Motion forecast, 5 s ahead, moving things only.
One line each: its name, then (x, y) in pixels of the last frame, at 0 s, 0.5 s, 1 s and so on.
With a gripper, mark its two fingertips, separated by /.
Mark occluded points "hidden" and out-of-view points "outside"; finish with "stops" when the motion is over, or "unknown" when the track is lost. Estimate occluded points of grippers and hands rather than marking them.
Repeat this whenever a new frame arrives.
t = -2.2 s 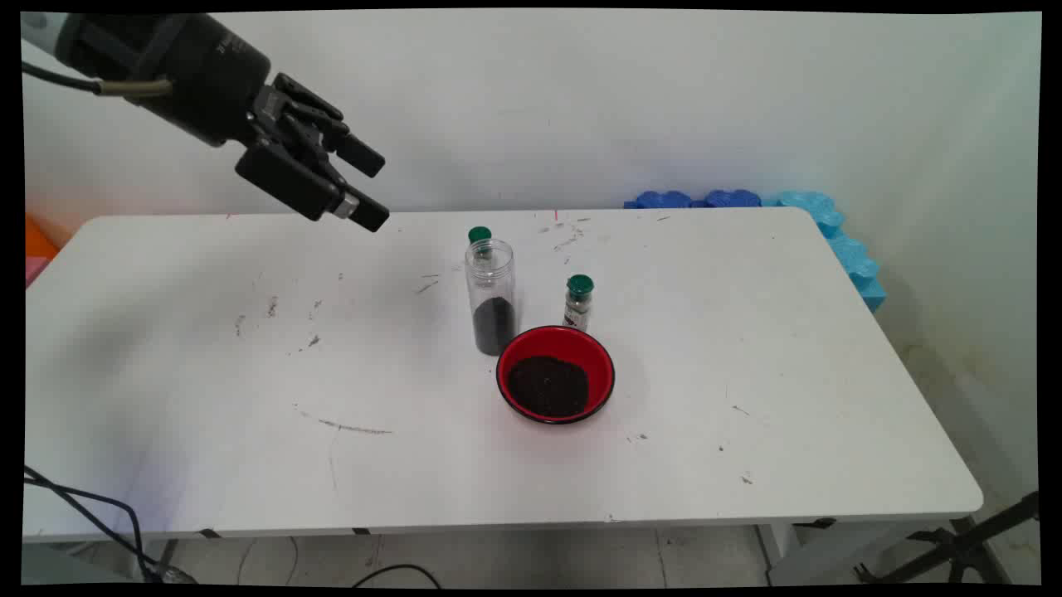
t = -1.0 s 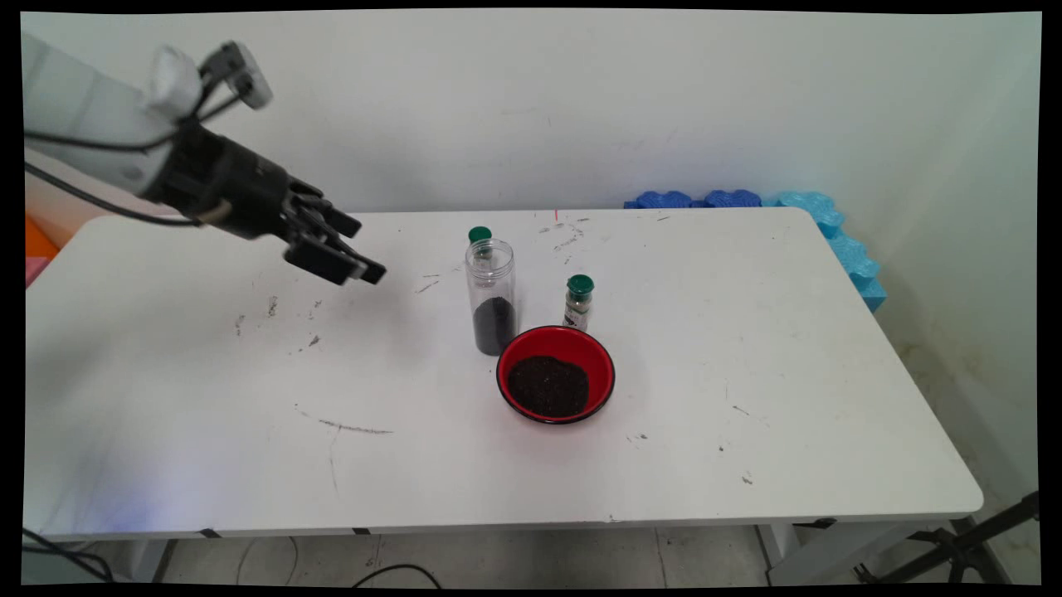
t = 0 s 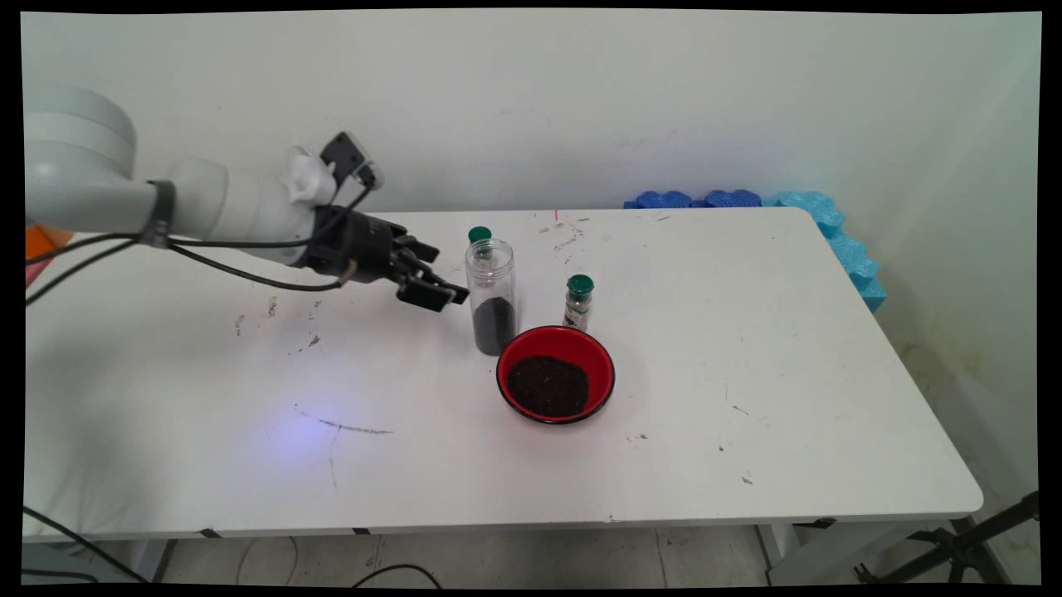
clear jar with dark grains: (491, 297) (491, 297) (491, 297) (487, 295) (449, 287) (407, 277) (430, 280) (488, 293) (528, 321) (543, 350) (557, 376)
black two-finger robot gripper: (465, 297)/(436, 255) (492, 304)/(464, 261) (506, 305)/(481, 267) (500, 303)/(485, 280) (463, 295)/(446, 268) (424, 285)/(406, 251) (448, 283)/(428, 250) (504, 293)/(485, 260) (545, 314)/(526, 287) (560, 333)/(540, 318) (574, 351)/(553, 347)

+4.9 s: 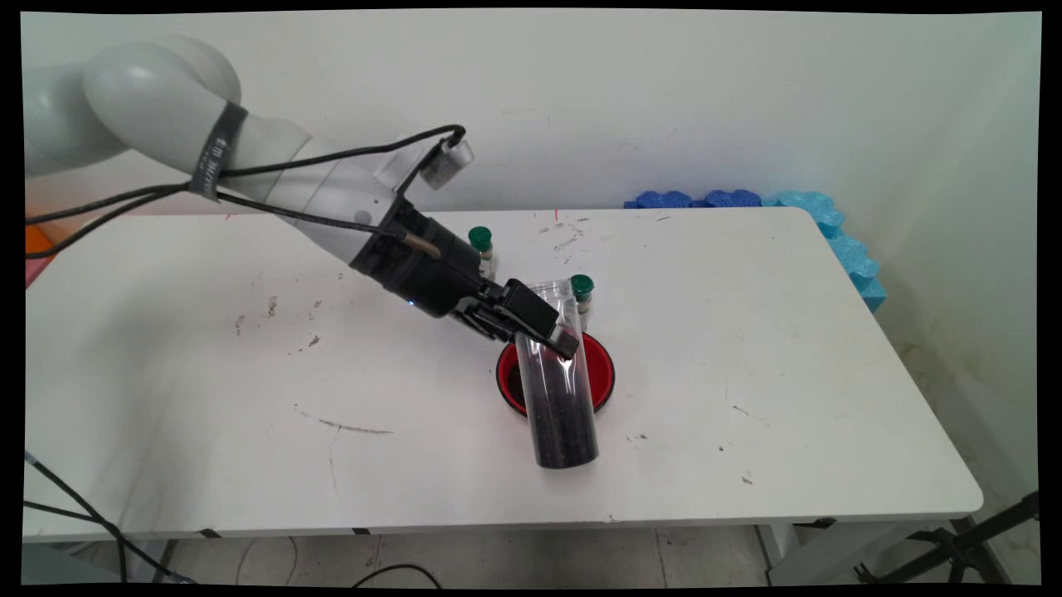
clear jar with dark grains: (556, 375) (564, 381) (568, 383) (575, 378) (582, 371) (591, 364) (601, 356) (608, 351) (616, 343) (623, 336) (628, 330)
black two-finger robot gripper: (573, 350)/(553, 345) (580, 355)/(553, 359) (581, 346)/(550, 364) (584, 336)/(550, 365) (587, 326)/(551, 366) (592, 317)/(553, 364) (599, 311)/(557, 360) (603, 309)/(562, 359) (607, 303)/(566, 357) (611, 298)/(572, 353) (614, 294)/(576, 349)

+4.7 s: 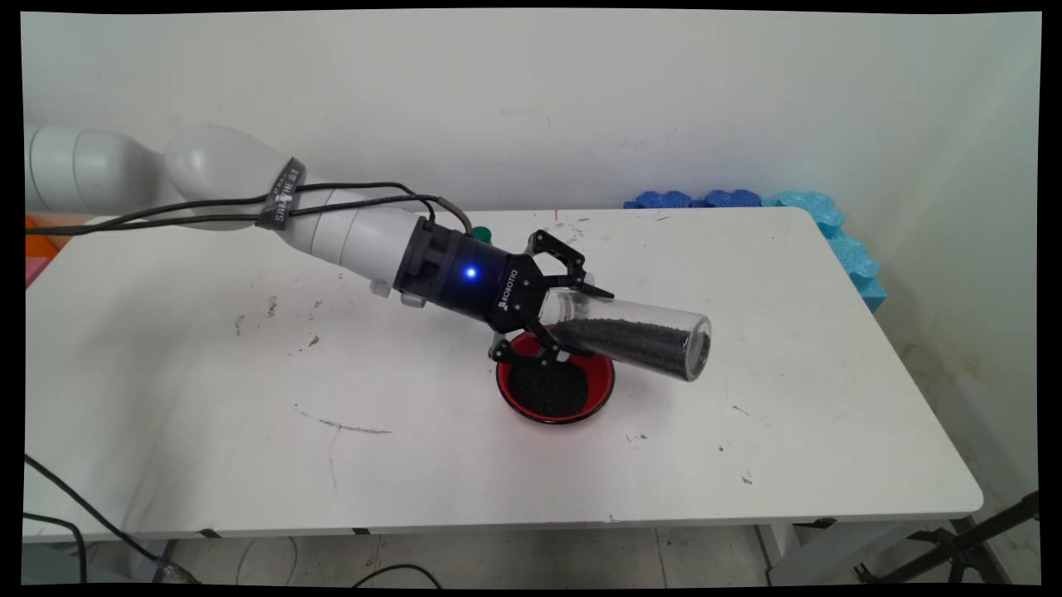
clear jar with dark grains: (626, 333) (629, 328) (633, 323) (635, 319) (634, 323) (627, 335) (614, 350) (603, 352) (597, 335) (594, 309) (584, 278)
black two-finger robot gripper: (612, 297)/(574, 352) (615, 293)/(578, 348) (618, 289)/(581, 344) (621, 285)/(584, 342) (621, 288)/(583, 345) (617, 298)/(576, 352) (609, 307)/(567, 356) (601, 304)/(561, 347) (601, 284)/(566, 320) (603, 267)/(570, 288) (597, 247)/(570, 253)

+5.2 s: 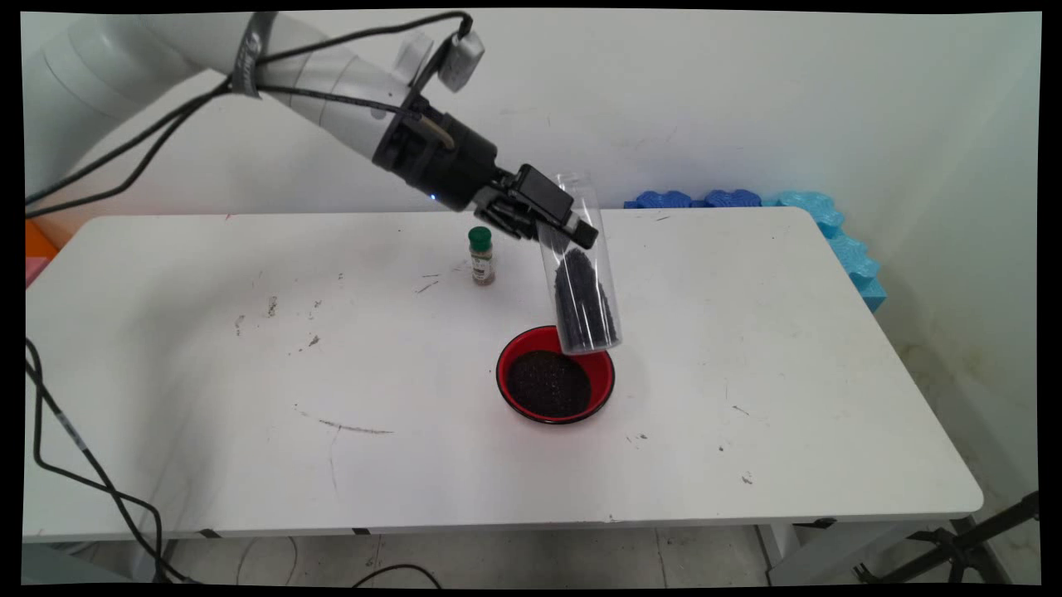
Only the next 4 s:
clear jar with dark grains: (577, 264) (565, 229) (537, 211) (513, 203) (498, 213) (488, 232) (480, 252) (483, 269) (488, 280)
black two-finger robot gripper: (592, 239)/(568, 237) (580, 212)/(560, 195) (550, 208)/(537, 180) (524, 209)/(515, 173) (508, 221)/(499, 184) (500, 239)/(489, 204) (493, 257)/(480, 226) (497, 273)/(483, 243) (503, 284)/(488, 255)

